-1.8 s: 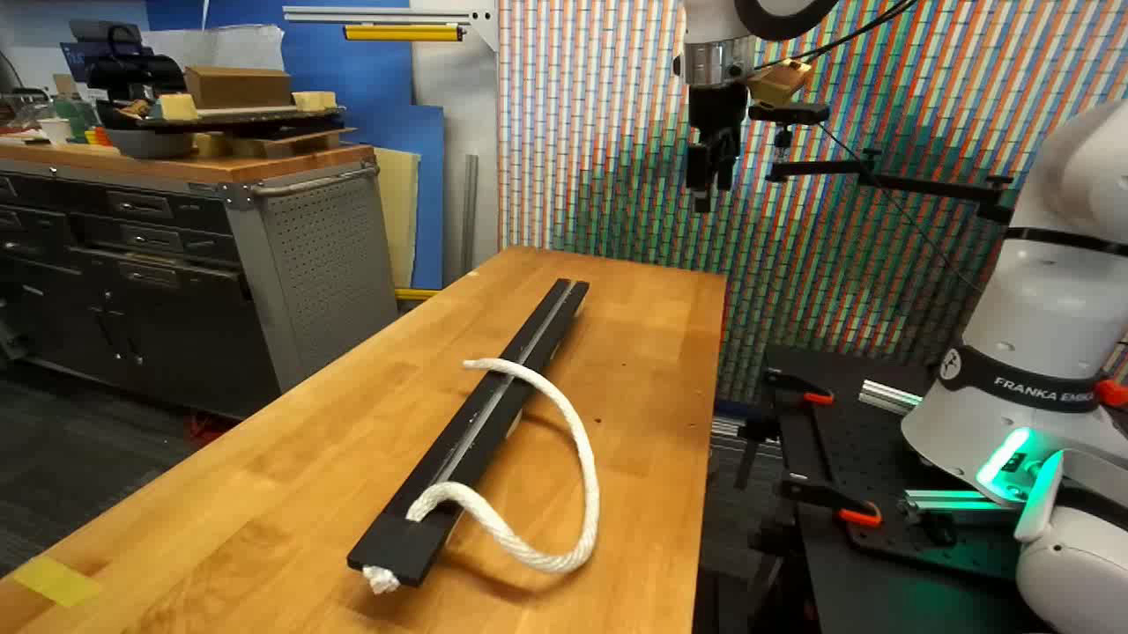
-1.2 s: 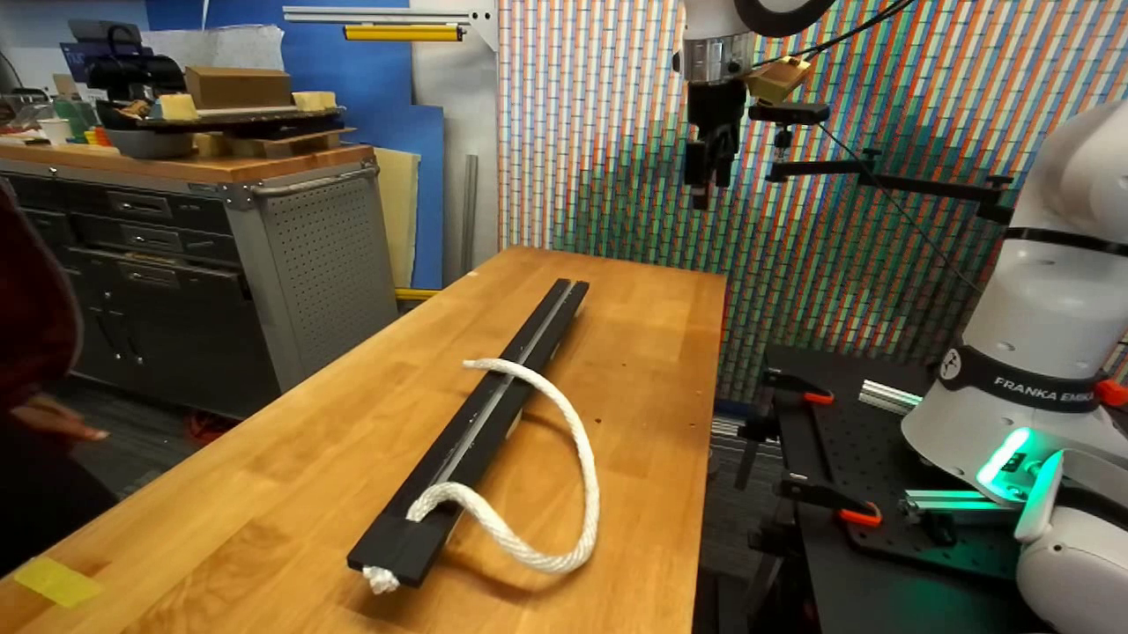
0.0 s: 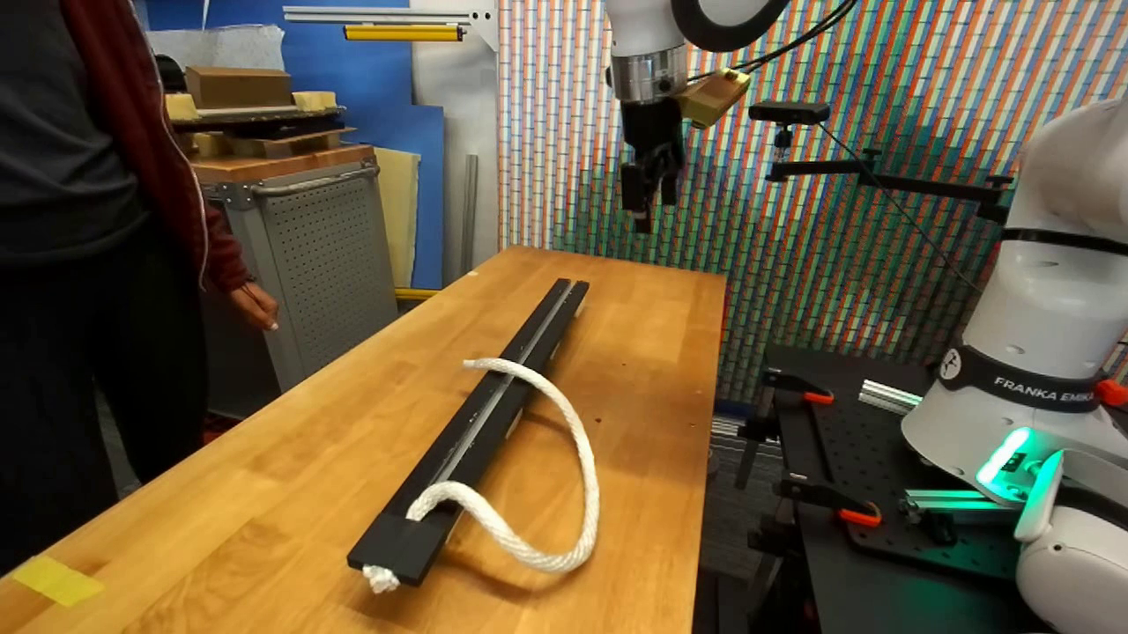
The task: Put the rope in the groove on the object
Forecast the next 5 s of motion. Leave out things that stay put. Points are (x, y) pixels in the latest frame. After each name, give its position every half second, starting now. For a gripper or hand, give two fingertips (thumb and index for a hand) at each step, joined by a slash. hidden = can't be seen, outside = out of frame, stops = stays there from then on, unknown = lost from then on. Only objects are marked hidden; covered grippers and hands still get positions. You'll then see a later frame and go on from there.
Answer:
human hand: (268, 326)/(277, 328) (250, 314)/(255, 313) (209, 241)/(215, 251) (168, 168)/(175, 190) (153, 159)/(164, 187) (138, 150)/(152, 185) (104, 145)/(119, 184) (53, 148)/(63, 186) (132, 143)/(142, 178) (210, 138)/(221, 169) (279, 134)/(289, 162)
gripper: (668, 204)/(645, 231) (614, 219)/(588, 246) (560, 237)/(528, 262) (540, 294)/(511, 327) (537, 298)/(509, 333) (522, 305)/(492, 340) (487, 328)/(455, 364) (472, 333)/(439, 369) (482, 325)/(451, 361) (496, 334)/(469, 372) (494, 359)/(484, 376)

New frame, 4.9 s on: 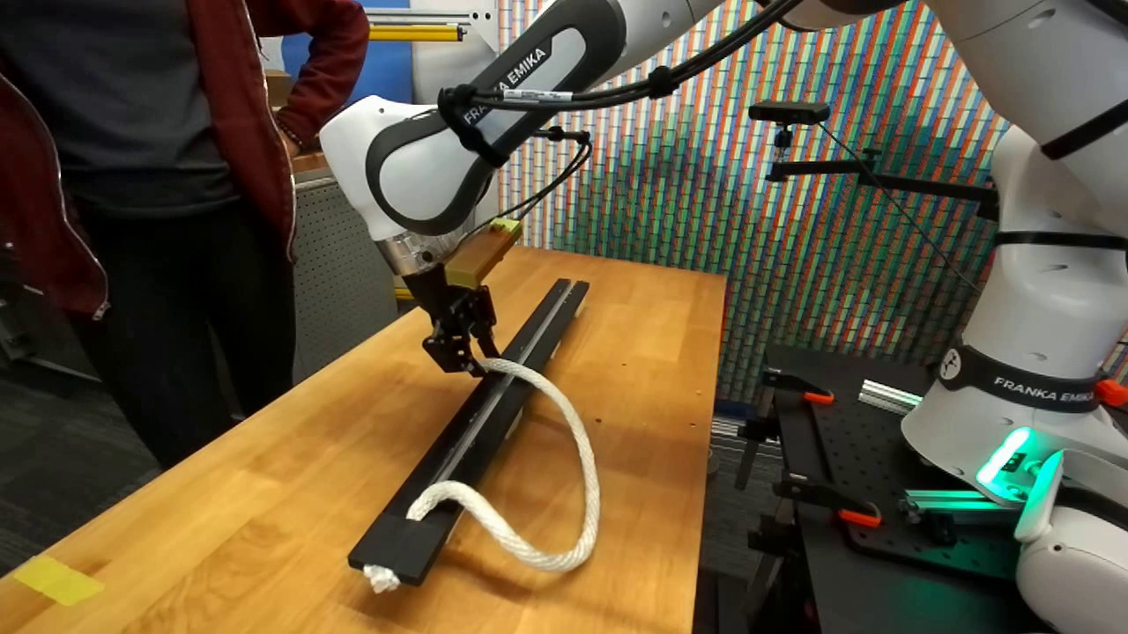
white rope: (518, 490) (517, 483) (517, 476) (513, 457) (510, 442) (506, 432) (499, 423) (486, 409) (486, 410) (487, 413) (487, 420)
human hand: (279, 134)/(289, 162) (279, 132)/(289, 160) (279, 131)/(289, 159) (279, 130)/(289, 158) (275, 130)/(284, 160) (285, 134)/(292, 159) (294, 134)/(301, 158) (304, 134)/(313, 157) (298, 134)/(306, 158) (291, 134)/(298, 158) (287, 134)/(296, 158)
gripper: (495, 357)/(482, 377) (489, 363)/(486, 368) (487, 344)/(483, 348) (501, 310)/(496, 312) (521, 289)/(516, 289) (541, 280)/(535, 278) (565, 272)/(560, 269) (583, 254)/(578, 251) (576, 248)/(572, 245) (553, 265)/(549, 262) (561, 283)/(556, 281)

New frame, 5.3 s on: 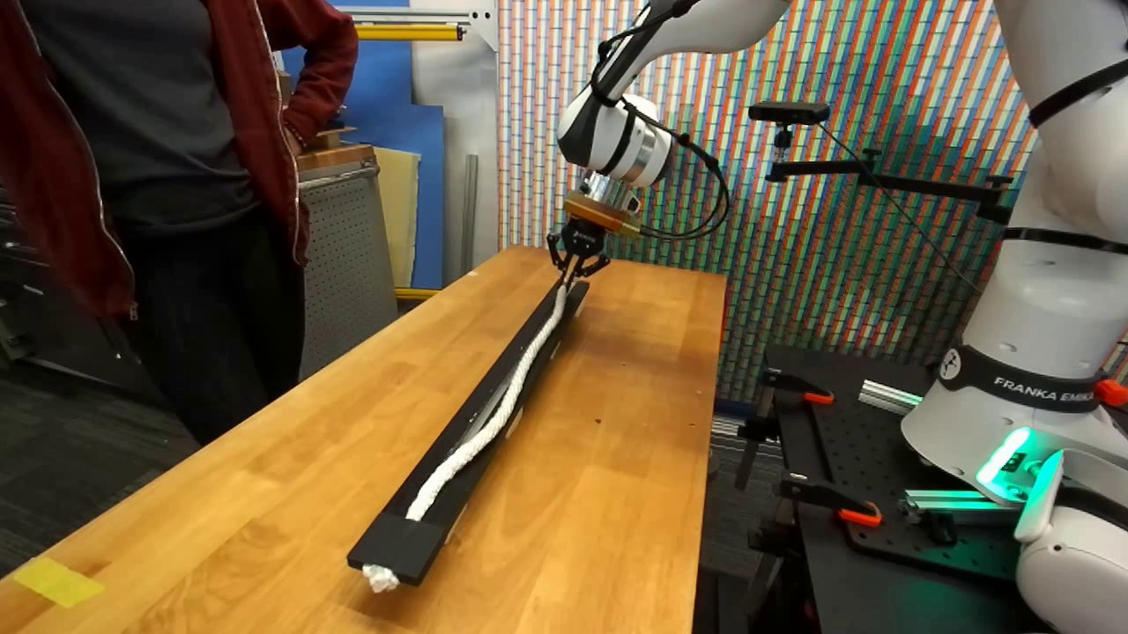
gripper: (565, 292)/(561, 290) (568, 290)/(563, 289) (570, 291)/(565, 289) (571, 291)/(565, 289) (584, 290)/(555, 281) (589, 285)/(549, 273) (572, 280)/(528, 271) (547, 272)/(499, 272) (541, 277)/(495, 287) (554, 278)/(519, 294) (555, 279)/(522, 296)

